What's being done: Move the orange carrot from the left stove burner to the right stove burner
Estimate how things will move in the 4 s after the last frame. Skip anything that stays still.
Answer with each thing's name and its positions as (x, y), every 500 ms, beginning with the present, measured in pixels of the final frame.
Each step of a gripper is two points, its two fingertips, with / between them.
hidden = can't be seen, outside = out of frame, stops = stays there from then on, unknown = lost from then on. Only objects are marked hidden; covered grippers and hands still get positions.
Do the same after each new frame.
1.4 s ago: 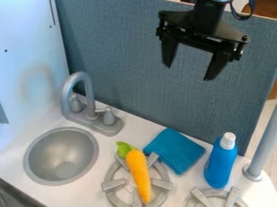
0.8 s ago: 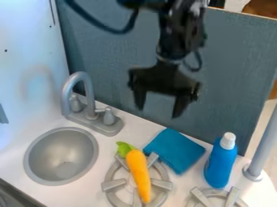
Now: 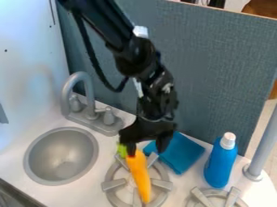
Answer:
orange toy carrot: (137, 170) (137, 170) (137, 168) (137, 161) (134, 149) (150, 139) (175, 161) (200, 183) (226, 204)
black robot gripper: (131, 156)/(161, 153) (125, 164)/(151, 159) (123, 170)/(147, 164) (126, 168)/(148, 163) (126, 151)/(144, 149) (139, 131)/(160, 134) outside outside outside

